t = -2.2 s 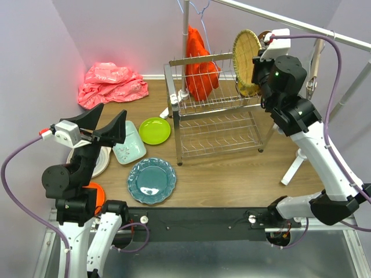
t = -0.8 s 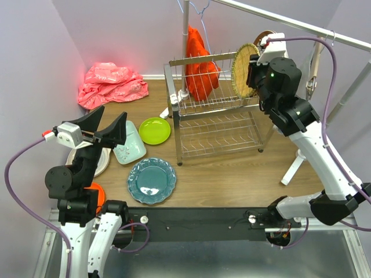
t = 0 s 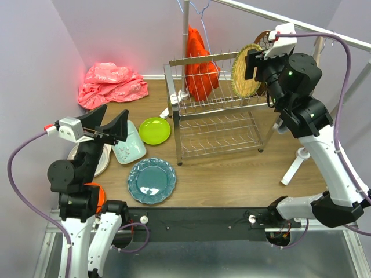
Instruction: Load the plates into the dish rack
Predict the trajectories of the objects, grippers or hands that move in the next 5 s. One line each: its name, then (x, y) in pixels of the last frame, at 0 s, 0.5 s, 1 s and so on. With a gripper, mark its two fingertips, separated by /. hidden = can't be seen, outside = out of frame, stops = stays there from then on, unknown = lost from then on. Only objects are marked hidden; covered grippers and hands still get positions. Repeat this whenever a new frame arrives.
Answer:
mint rectangular divided plate: (127, 142) (127, 142) (127, 142) (127, 142) (127, 142) (127, 142) (124, 140) (118, 134) (120, 119) (121, 98) (123, 78)
robot's left gripper: (107, 104)/(126, 108) (114, 104)/(131, 103) (116, 115)/(129, 109) (110, 145)/(122, 135) (112, 155)/(121, 147) (115, 156)/(119, 152) (113, 151)/(115, 150) (108, 142)/(108, 142) (105, 122)/(105, 122) (105, 100)/(105, 100) (104, 85)/(104, 85)
robot's right gripper: (246, 56)/(269, 51) (227, 63)/(251, 49) (213, 65)/(233, 45) (200, 69)/(217, 50) (199, 70)/(216, 51) (199, 71)/(216, 52) (199, 71)/(216, 52) (199, 71)/(216, 53) (198, 72)/(214, 54) (192, 76)/(205, 60) (177, 72)/(186, 62)

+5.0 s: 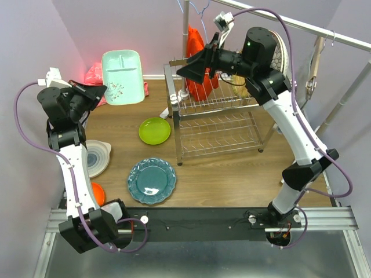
mint rectangular divided plate: (123, 78) (128, 86) (132, 97) (137, 113) (140, 124) (143, 136) (144, 134) (145, 133) (144, 133) (145, 133) (149, 131)
lime green round plate: (155, 131) (155, 131) (155, 131) (155, 131) (155, 131) (155, 131) (154, 130) (155, 127) (157, 124) stops
robot's left gripper: (104, 85)/(104, 85) (106, 83)/(106, 83) (113, 100)/(113, 100) (119, 114)/(119, 114) (124, 126)/(124, 126) (127, 134)/(127, 134) (128, 138)/(128, 138) (134, 142)/(134, 142) (134, 142)/(139, 140) (134, 141)/(142, 137) (138, 137)/(138, 137)
robot's right gripper: (177, 72)/(186, 62) (170, 63)/(177, 57) (170, 64)/(177, 58) (170, 64)/(177, 58) (170, 67)/(177, 61) (170, 67)/(177, 62) (170, 68)/(177, 63) (170, 69)/(177, 64) (172, 68)/(179, 63) (173, 68)/(180, 62) (175, 67)/(182, 62)

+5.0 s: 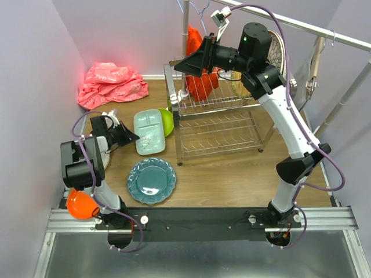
mint rectangular divided plate: (149, 131) (139, 131) (130, 100) (121, 61) (137, 47) (165, 45) (182, 42) (195, 39) (204, 35) (216, 35) (231, 40)
lime green round plate: (159, 123) (157, 129) stops
robot's left gripper: (138, 137)/(138, 137) (128, 136)/(128, 136) (120, 110)/(120, 110) (110, 74)/(110, 74) (126, 61)/(126, 61) (151, 59)/(151, 59) (169, 57)/(169, 57) (181, 52)/(181, 52) (188, 44)/(192, 41) (155, 41)/(164, 36) (124, 72)/(136, 67)
robot's right gripper: (175, 67)/(182, 62) (176, 66)/(183, 61) (176, 64)/(183, 58) (170, 55)/(176, 51) (157, 64)/(164, 56) (170, 53)/(182, 46) (189, 49)/(198, 46) (210, 43)/(210, 43) (221, 35)/(221, 35) (235, 39)/(235, 39) (249, 44)/(249, 44)

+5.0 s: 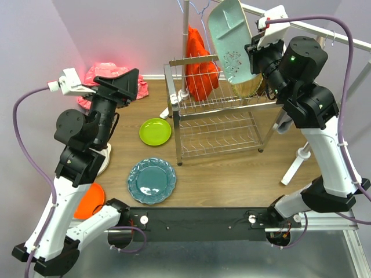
mint rectangular divided plate: (232, 41) (229, 47) (231, 50) (231, 59) (232, 62) (234, 63) (234, 63) stops
robot's left gripper: (124, 75)/(135, 69) (117, 94)/(130, 87) (118, 102)/(132, 94) (118, 106)/(132, 99) (116, 107)/(130, 100) (116, 109)/(130, 102) (116, 110)/(130, 103) (115, 111)/(129, 103) stops
robot's right gripper: (250, 44)/(250, 43) (247, 48)/(247, 48) (246, 51)/(246, 51) (245, 57)/(246, 57) (248, 62)/(248, 62) (250, 62)/(250, 62) (249, 63)/(249, 63) (249, 61)/(249, 61) (246, 63)/(247, 63) stops

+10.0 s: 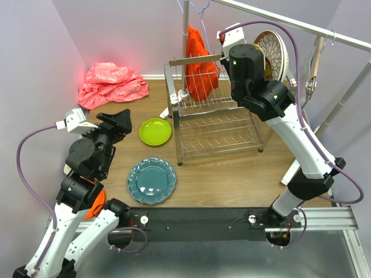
lime green round plate: (155, 131) (155, 131) (155, 131) (155, 131) (155, 131) (155, 131) (155, 131) (155, 131) (157, 132) (149, 121) (133, 94)
robot's left gripper: (114, 117)/(128, 109) (114, 117)/(128, 109) (115, 117)/(129, 109) (119, 117)/(133, 109) (126, 117)/(142, 110) (127, 129)/(139, 119) (135, 141)/(144, 133) (141, 140)/(147, 135) (145, 137)/(145, 137) (138, 127)/(138, 127) (119, 103)/(119, 103)
robot's right gripper: (240, 63)/(248, 60) (235, 60)/(252, 54) (231, 59)/(252, 50) (227, 49)/(256, 37) (210, 54)/(235, 36) (187, 63)/(207, 39) (181, 78)/(197, 55) (181, 80)/(197, 58) stops

